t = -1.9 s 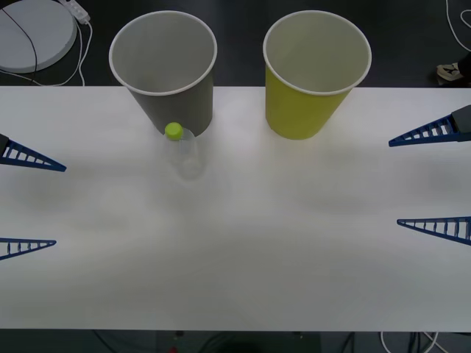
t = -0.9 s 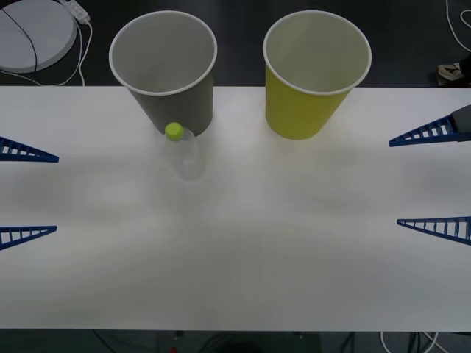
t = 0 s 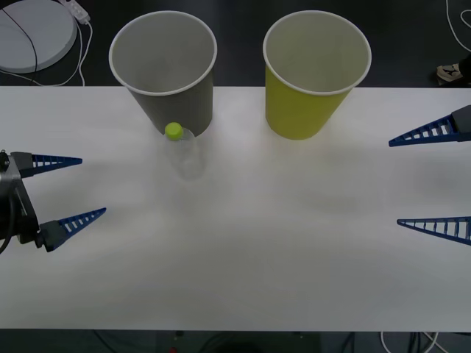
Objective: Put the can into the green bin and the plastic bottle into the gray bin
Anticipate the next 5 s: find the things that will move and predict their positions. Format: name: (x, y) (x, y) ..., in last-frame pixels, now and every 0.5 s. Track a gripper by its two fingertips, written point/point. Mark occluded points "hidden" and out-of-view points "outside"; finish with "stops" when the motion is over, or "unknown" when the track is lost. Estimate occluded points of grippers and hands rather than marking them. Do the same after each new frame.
robot's left gripper: (104, 210)/(83, 164) (125, 199)/(100, 157) (135, 193)/(106, 154) (155, 190)/(124, 155) (175, 187)/(146, 150) (174, 179)/(145, 144) (183, 172)/(155, 138) (192, 167)/(163, 133) (199, 165)/(171, 131) (206, 161)/(178, 128) (207, 160)/(179, 127)

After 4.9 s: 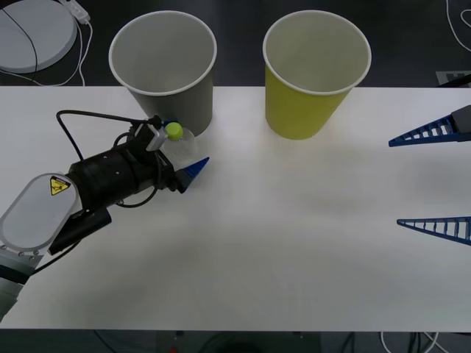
clear plastic bottle with green cap: (183, 152) (183, 151) (182, 150) (182, 150) (178, 157) (171, 164) (166, 158) (154, 150) (143, 141) (122, 132) (88, 117)
robot's left gripper: (207, 160)/(179, 127) (201, 152)/(186, 135) (196, 146)/(191, 141) (195, 148)/(191, 143) (193, 155)/(188, 149) (187, 159)/(183, 154) (183, 152)/(178, 146) (176, 140)/(170, 135) (165, 131)/(159, 126) (142, 127)/(136, 121) (110, 113)/(105, 106)

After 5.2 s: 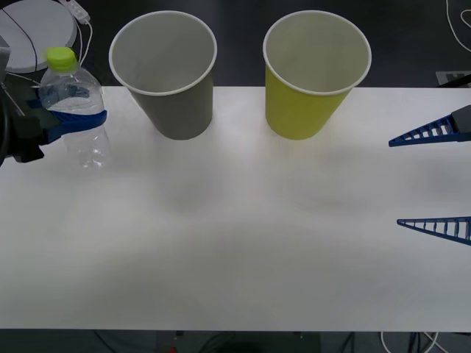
clear plastic bottle with green cap: (77, 110) (56, 100) (25, 81) (23, 68) (24, 50) (34, 31) (56, 19) (86, 11) (119, 4) (141, 7) (146, 11)
robot's left gripper: (102, 107)/(96, 101) (83, 100)/(78, 93) (50, 80)/(45, 72) (53, 72)/(49, 65) (52, 57)/(49, 50) (64, 37)/(61, 30) (85, 22)/(82, 16) (114, 2)/outside outside (170, 1)/outside (175, 5)/outside

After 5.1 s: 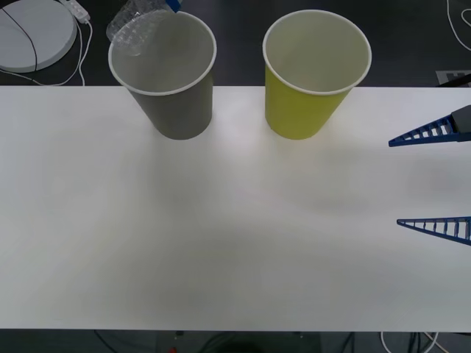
clear plastic bottle with green cap: (146, 11) (159, 35) (172, 60) (172, 65) (157, 73) (153, 78) (156, 74) (159, 70) (162, 68) stops
robot's left gripper: (175, 5)/outside (182, 17)/outside (186, 24)/outside (176, 33)/outside (146, 44)/(126, 4) (117, 60)/(98, 19) (101, 82)/(86, 41) (100, 98)/(85, 55) (106, 121)/(91, 75) (98, 150)/(83, 99) (86, 187)/(77, 129)

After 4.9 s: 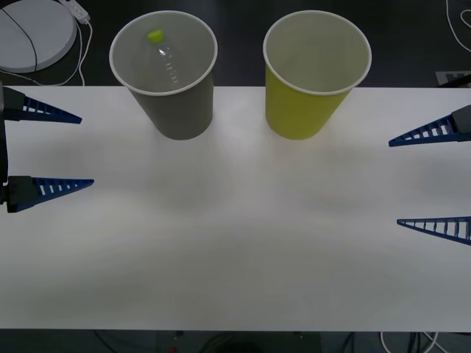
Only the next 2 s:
clear plastic bottle with green cap: (166, 65) (160, 70) (157, 72) (159, 70) (160, 68)
robot's left gripper: (92, 178)/(81, 122) (72, 208)/(68, 146) (54, 226)/(56, 159) (46, 240)/(51, 171) (44, 243)/(50, 174)

